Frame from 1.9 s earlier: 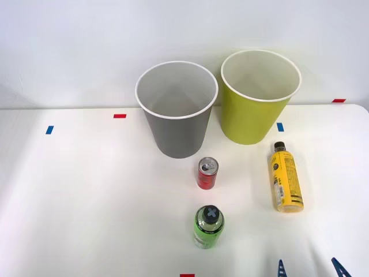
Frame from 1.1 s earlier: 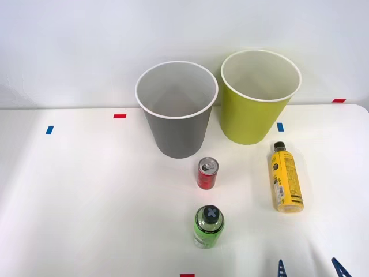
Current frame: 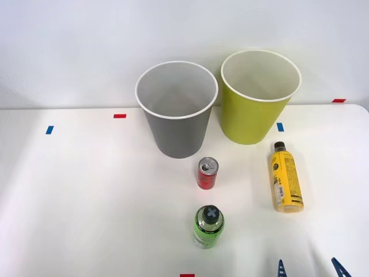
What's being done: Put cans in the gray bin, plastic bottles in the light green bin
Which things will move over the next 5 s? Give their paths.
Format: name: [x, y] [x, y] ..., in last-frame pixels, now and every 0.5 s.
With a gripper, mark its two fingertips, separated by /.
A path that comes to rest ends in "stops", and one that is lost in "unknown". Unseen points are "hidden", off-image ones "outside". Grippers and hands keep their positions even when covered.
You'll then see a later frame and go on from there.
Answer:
robot's right gripper: [283, 263]/[332, 261] [283, 263]/[332, 261] [282, 266]/[329, 265] [287, 256]/[334, 254] [289, 233]/[335, 232] [287, 203]/[330, 205] [281, 187]/[323, 194] [278, 176]/[316, 181] [275, 168]/[311, 172] [266, 165]/[301, 169] [266, 163]/[301, 167]

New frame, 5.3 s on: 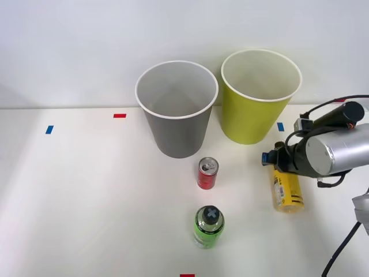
yellow plastic bottle: [287, 179] [287, 179] [287, 179] [287, 179] [287, 180] [290, 179] [297, 179] [294, 168] [295, 121] [297, 67] [294, 30]
robot's right gripper: [266, 164]/[301, 169] [269, 167]/[304, 173] [267, 167]/[302, 173] [268, 170]/[303, 175] [273, 171]/[294, 174] [279, 171]/[286, 172] [282, 169]/[289, 168] [276, 161]/[282, 159] [274, 115]/[281, 113] [289, 29]/[296, 29] [288, 8]/[296, 9]

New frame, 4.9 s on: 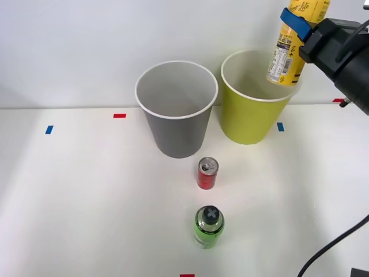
yellow plastic bottle: [296, 31] [287, 27] [279, 26] [261, 79] [253, 97] [249, 101] stops
robot's right gripper: [289, 10]/[297, 11] [281, 6]/[288, 7] [272, 10]/[279, 11] [260, 10]/[289, 10] [258, 22]/[295, 21] [277, 53]/[319, 47] [309, 99]/[356, 96] [325, 147]/outside [327, 170]/outside [325, 184]/outside [320, 190]/outside

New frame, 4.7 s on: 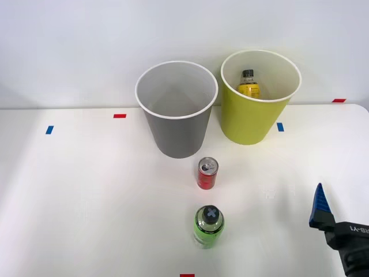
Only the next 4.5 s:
robot's right gripper: [323, 186]/outside [317, 197]/[365, 207] [293, 224]/[344, 226] [276, 249]/[326, 246] [266, 264]/[315, 258] stops

